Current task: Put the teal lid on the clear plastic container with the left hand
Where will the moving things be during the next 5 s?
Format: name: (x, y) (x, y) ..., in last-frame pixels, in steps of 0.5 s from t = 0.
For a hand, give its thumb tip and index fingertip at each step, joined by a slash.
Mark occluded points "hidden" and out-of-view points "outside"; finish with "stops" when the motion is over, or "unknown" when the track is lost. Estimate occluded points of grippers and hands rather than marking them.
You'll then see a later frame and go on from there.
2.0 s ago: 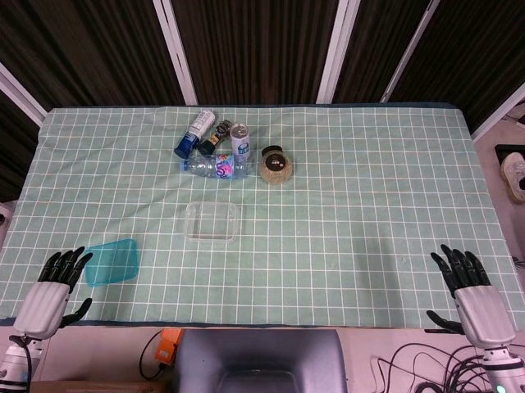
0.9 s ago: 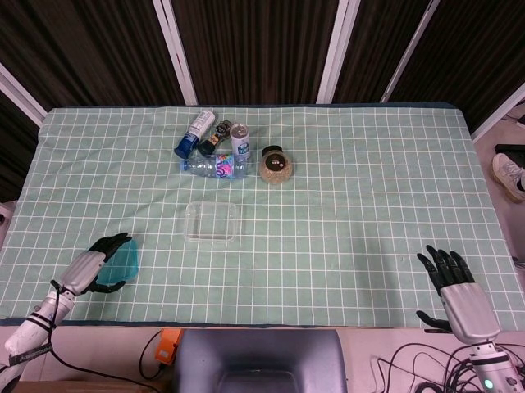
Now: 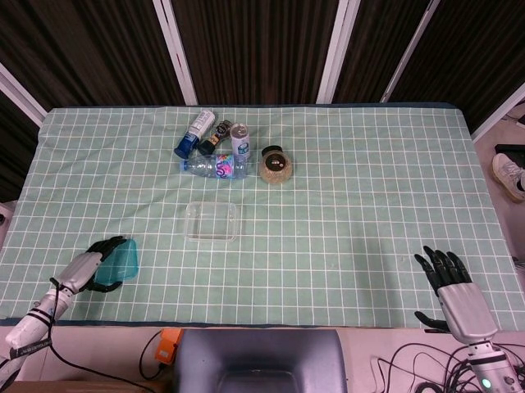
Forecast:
teal lid: (112, 262) (111, 261) (109, 260) (111, 255) (125, 239) (169, 224) (191, 215) (201, 214) (209, 218) (215, 221) (213, 221)
left robot hand: (122, 282)/(126, 240) (122, 282)/(126, 240) (120, 281)/(124, 245) (120, 277)/(125, 245) (131, 262)/(139, 228) (171, 248)/(186, 216) (195, 238)/(207, 207) (206, 236)/(217, 206) (215, 241)/(226, 212) (220, 243)/(231, 214) (218, 243)/(230, 214)

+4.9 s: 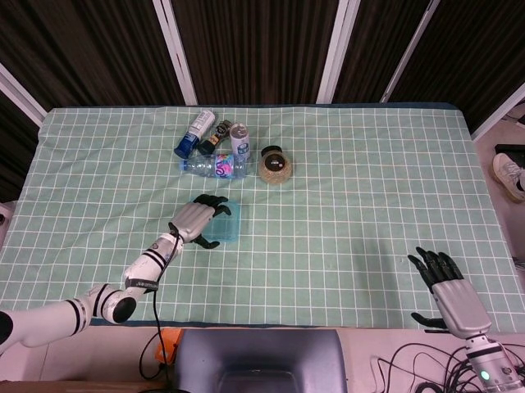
left robot hand: (219, 243)/(231, 214) (216, 243)/(227, 214) (215, 244)/(227, 216) (212, 245)/(226, 211) (209, 246)/(225, 206) (209, 247)/(227, 208) (205, 240)/(224, 212) (196, 228)/(214, 201) (194, 229)/(211, 202) (196, 231)/(213, 205) (198, 232)/(217, 205)

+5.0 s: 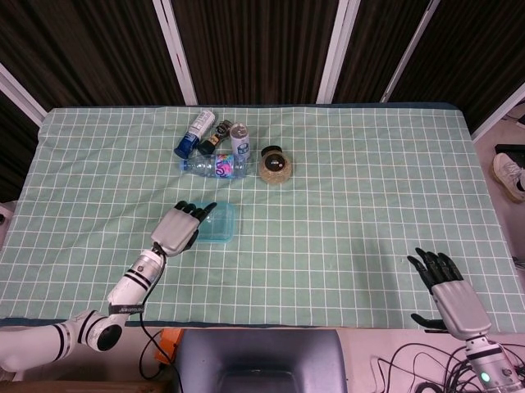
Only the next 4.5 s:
left robot hand: (198, 231)/(217, 204) (196, 248)/(217, 222) (196, 247)/(216, 220) (196, 246)/(216, 220) (196, 248)/(216, 222) (197, 250)/(218, 223) (199, 250)/(220, 224) (194, 249)/(214, 221) (147, 269)/(158, 232) (90, 300)/(88, 258)
right robot hand: (411, 314)/(408, 256) (410, 316)/(405, 258) (410, 316)/(405, 258) (410, 316)/(405, 258) (410, 316)/(405, 258) (410, 316)/(405, 258) (410, 316)/(406, 257) (410, 316)/(406, 258) (409, 319)/(402, 261) (405, 322)/(398, 264)

